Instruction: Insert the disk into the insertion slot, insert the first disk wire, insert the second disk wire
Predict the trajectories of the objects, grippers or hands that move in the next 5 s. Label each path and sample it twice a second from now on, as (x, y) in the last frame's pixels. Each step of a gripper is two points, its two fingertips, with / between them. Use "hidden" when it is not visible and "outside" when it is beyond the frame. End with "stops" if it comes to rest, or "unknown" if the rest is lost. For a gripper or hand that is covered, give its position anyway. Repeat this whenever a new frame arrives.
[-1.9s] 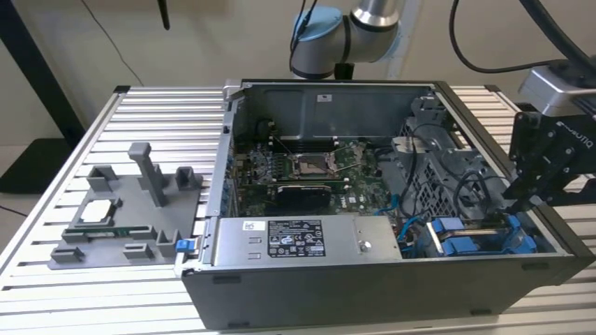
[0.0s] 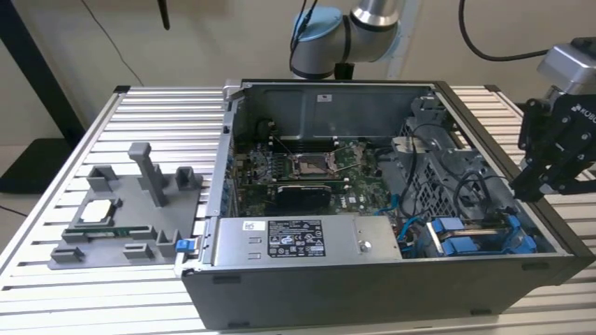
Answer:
gripper: (508, 161)/(555, 216) (515, 160)/(563, 216) (516, 161)/(564, 216) (513, 161)/(558, 214) (511, 161)/(555, 214) (510, 161)/(553, 214) (509, 161)/(551, 214) (509, 161)/(551, 214) (513, 170)/(542, 206) (524, 188)/(524, 188) (517, 186)/(517, 186)

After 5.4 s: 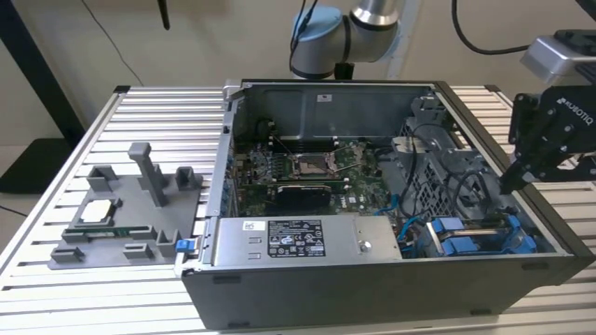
gripper: (509, 184)/(509, 184) (500, 183)/(500, 183) (486, 183)/(486, 183) (479, 188)/(479, 188) (477, 197)/(477, 197) (479, 209)/(479, 209) (476, 212)/(476, 212) (476, 212)/(476, 212) (473, 202)/(484, 221) (467, 180)/(502, 239) (469, 177)/(503, 237)

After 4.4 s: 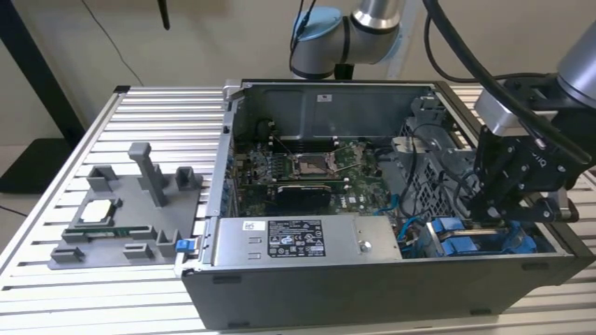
gripper: (467, 180)/(501, 239) (469, 179)/(503, 238) (467, 170)/(497, 229) (475, 201)/(475, 201) (474, 200)/(474, 200) (475, 205)/(475, 205) (477, 207)/(477, 207) (484, 207)/(484, 207) (486, 209)/(486, 209) stops

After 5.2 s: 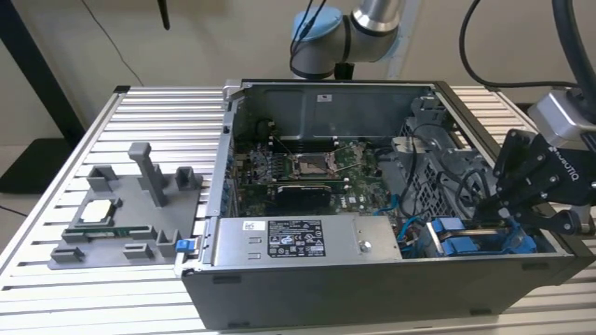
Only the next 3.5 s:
gripper: (485, 213)/(485, 213) (485, 214)/(485, 214) (486, 214)/(486, 214) (486, 215)/(486, 215) (485, 219)/(485, 219) (479, 185)/(507, 247) (483, 177)/(513, 239) (491, 166)/(522, 229)

